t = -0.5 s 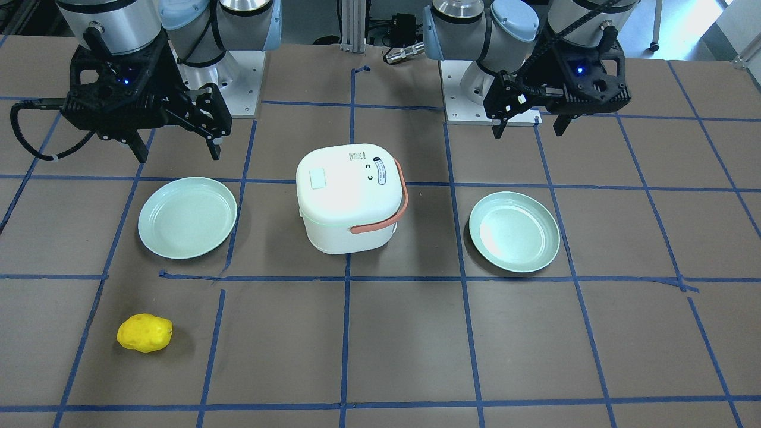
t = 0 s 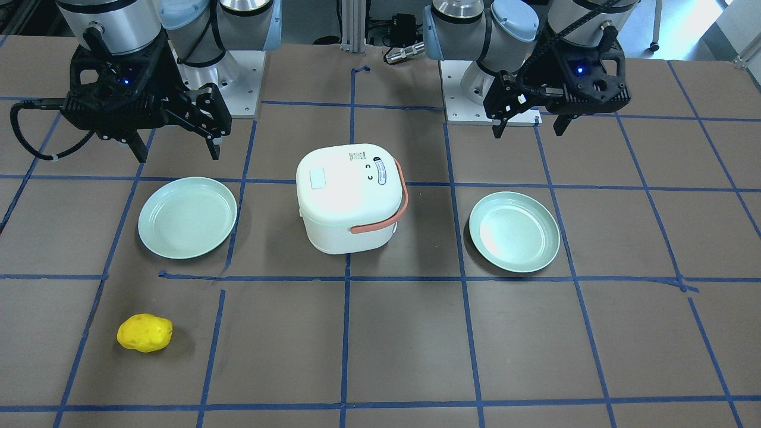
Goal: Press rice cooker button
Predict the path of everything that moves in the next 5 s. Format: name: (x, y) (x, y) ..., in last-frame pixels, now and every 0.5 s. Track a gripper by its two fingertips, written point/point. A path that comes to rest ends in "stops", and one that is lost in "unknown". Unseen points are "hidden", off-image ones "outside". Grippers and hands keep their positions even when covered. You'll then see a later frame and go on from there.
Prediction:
robot's right gripper: (213, 156)/(147, 158) (215, 156)/(149, 157) (216, 156)/(150, 157) (221, 160)/(193, 161) (276, 157)/(276, 157) (308, 164)/(308, 164) (317, 172)/(317, 172) (317, 175)/(317, 175) (317, 180)/(317, 180) (309, 173)/(281, 173) (267, 167)/(206, 166)

